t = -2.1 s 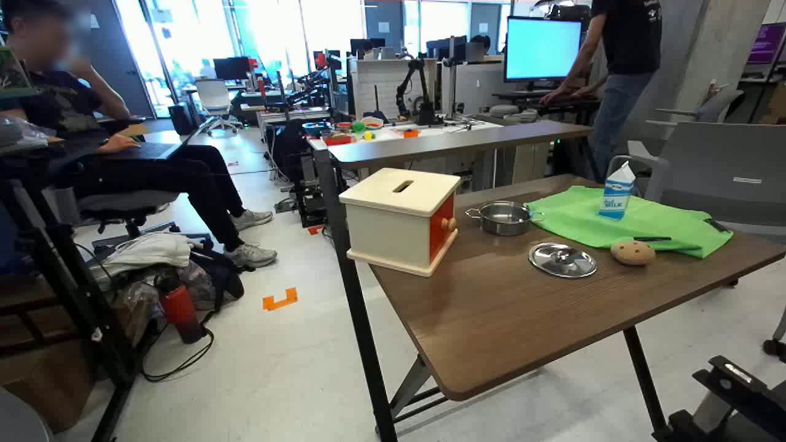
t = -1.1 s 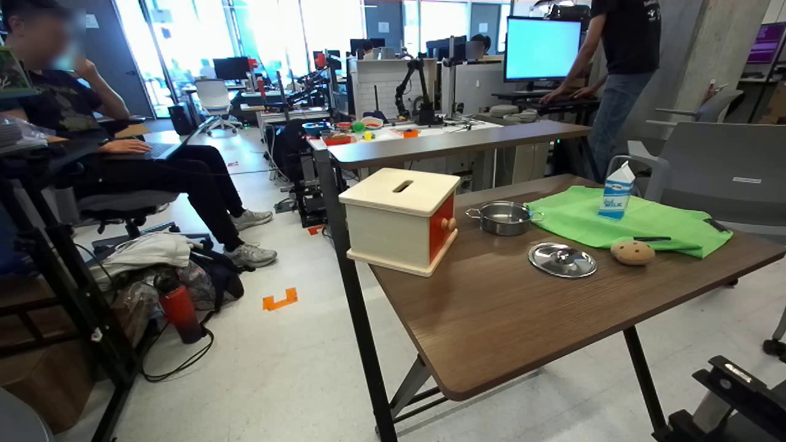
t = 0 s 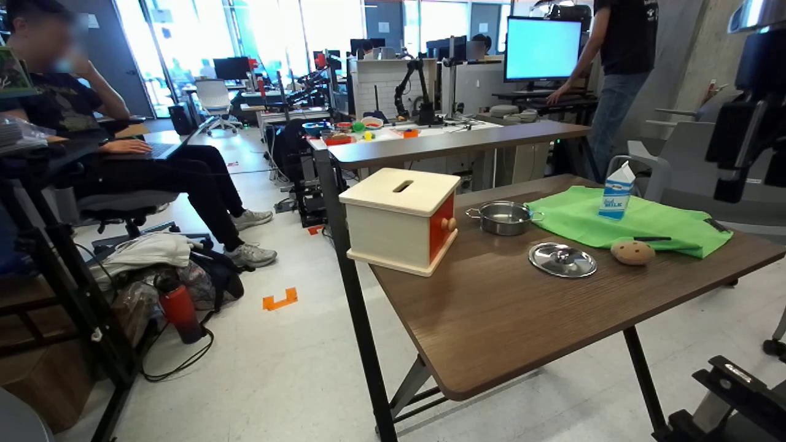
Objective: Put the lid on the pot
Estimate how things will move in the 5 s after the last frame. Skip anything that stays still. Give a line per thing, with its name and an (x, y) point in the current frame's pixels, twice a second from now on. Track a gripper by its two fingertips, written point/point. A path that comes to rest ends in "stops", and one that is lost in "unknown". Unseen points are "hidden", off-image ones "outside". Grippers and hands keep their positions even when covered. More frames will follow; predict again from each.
gripper: (777, 186)/(731, 201) (670, 207)/(626, 221) (604, 224)/(564, 239) (571, 236)/(536, 251) (552, 250)/(537, 256) (551, 249)/(537, 255) (551, 245)/(534, 253) (561, 248)/(544, 256) (575, 248)/(557, 256) (577, 249)/(561, 257) (579, 250)/(564, 257)

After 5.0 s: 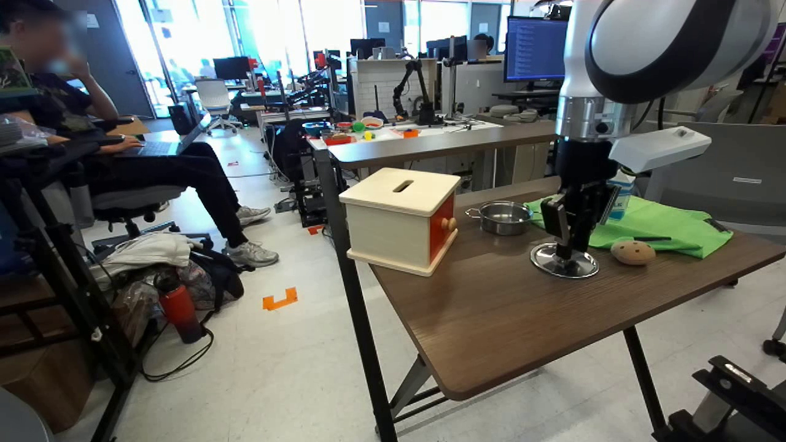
gripper: (579, 250)/(564, 257) (580, 253)/(565, 260) (576, 257)/(569, 261) (571, 256)/(570, 257) (576, 244)/(556, 253) (579, 231)/(545, 246) (575, 249)/(550, 261) (565, 243)/(544, 252) (559, 249)/(549, 253) stops

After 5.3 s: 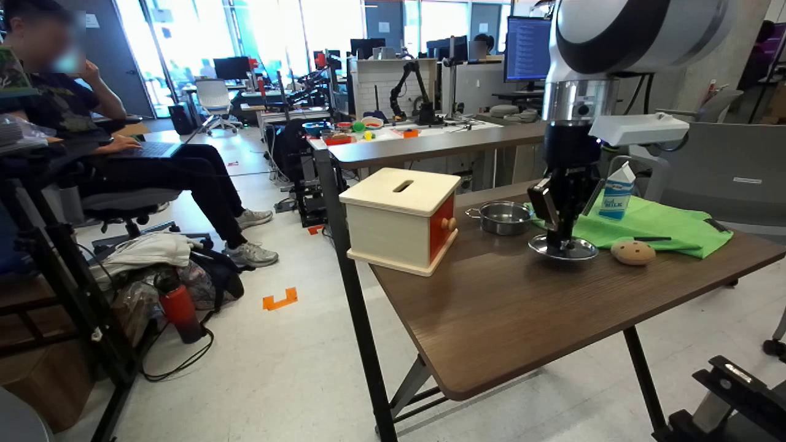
silver pot lid: (562, 247) (558, 215) (545, 198) (533, 200) (520, 203) (508, 208) (503, 211) stops
gripper: (563, 241)/(555, 244) (559, 210)/(550, 211) (546, 195)/(538, 197) (535, 196)/(527, 197) (521, 199)/(514, 201) (511, 202)/(503, 204) (505, 205)/(497, 207) stops

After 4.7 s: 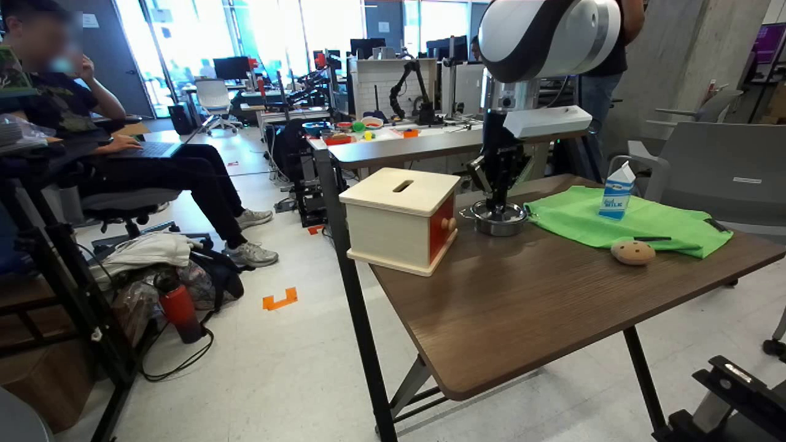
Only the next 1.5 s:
gripper: (500, 206)/(492, 208) (506, 207)/(491, 211) (518, 195)/(483, 202) (555, 162)/(516, 166)

